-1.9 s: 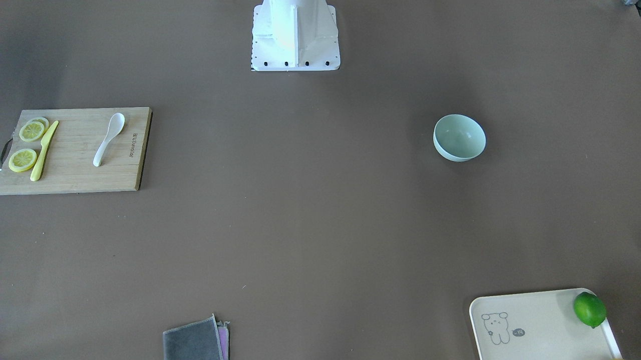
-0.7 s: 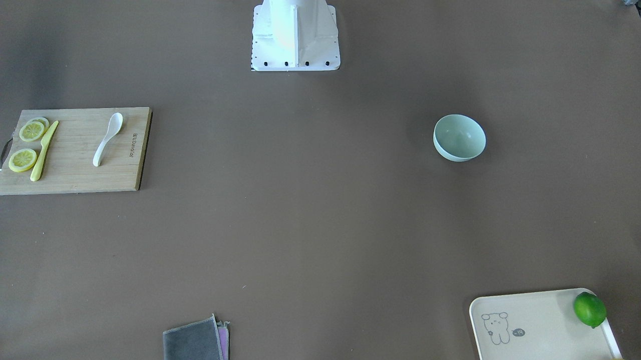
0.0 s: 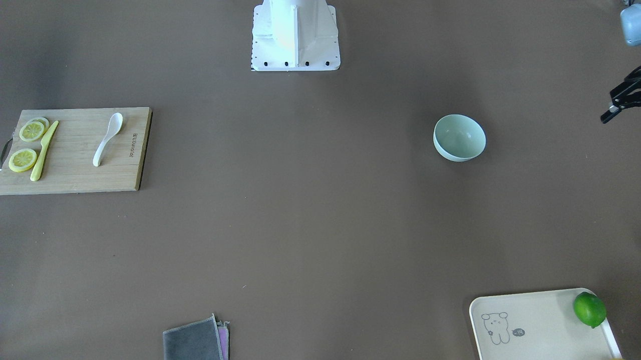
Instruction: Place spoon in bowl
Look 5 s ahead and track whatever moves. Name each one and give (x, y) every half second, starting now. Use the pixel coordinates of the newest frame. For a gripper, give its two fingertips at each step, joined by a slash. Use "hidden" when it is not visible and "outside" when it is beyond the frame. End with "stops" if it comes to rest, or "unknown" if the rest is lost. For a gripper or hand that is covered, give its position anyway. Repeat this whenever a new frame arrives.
pale green bowl: (460, 138) (460, 138) (459, 138) (455, 137) (396, 137) (333, 138) (296, 140) (289, 144) (282, 148) stops
robot's left gripper: outside/(605, 122) (563, 137)/(533, 123) (505, 141)/(479, 130) (474, 147)/(463, 142) (436, 153)/(435, 153) (357, 153)/(355, 153) (308, 151)/(306, 150) (312, 157)/(300, 155) (408, 172)/(372, 162) (558, 177)/(519, 162) (579, 175)/(539, 160)
robot's right gripper: outside (13, 120)/outside (56, 125)/(18, 125) (60, 125)/(23, 125) (61, 126)/(23, 125) (61, 126)/(24, 126) (62, 127)/(25, 126) (63, 127)/(25, 127) (66, 128)/(29, 127) (94, 136)/(62, 130) (112, 144)/(88, 139)

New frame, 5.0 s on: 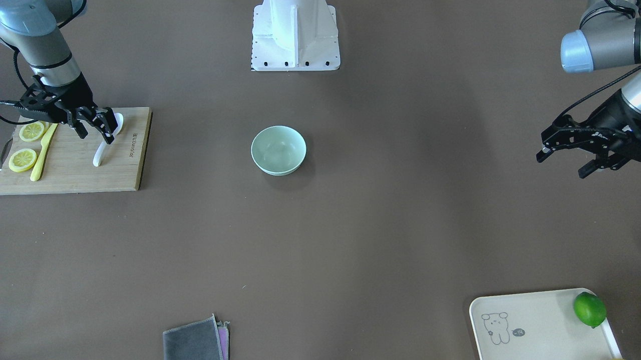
white spoon: (109, 136) (109, 136) (111, 136) (114, 136) (166, 139) (223, 142) (262, 149) (273, 158) stops
robot's left gripper: (579, 175)/(539, 160) (579, 174)/(540, 160) (579, 174)/(540, 159) (578, 173)/(539, 159) (577, 173)/(538, 159) (577, 172)/(539, 158) (577, 172)/(539, 157) (577, 172)/(538, 158) (577, 173)/(539, 159) (594, 175)/(554, 160) outside/(622, 153)
robot's right gripper: (112, 144)/(88, 139) (113, 147)/(95, 143) (115, 147)/(102, 144) (116, 146)/(111, 145) (161, 153)/(155, 151) (227, 153)/(221, 150) (273, 157)/(268, 154) (284, 159)/(259, 149) (241, 158)/(202, 148) (103, 151)/(54, 153) outside

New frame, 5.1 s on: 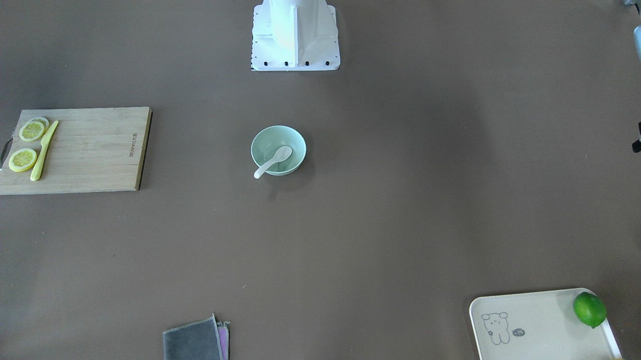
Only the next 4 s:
robot's left gripper: outside/(636, 149) outside outside outside outside outside stops

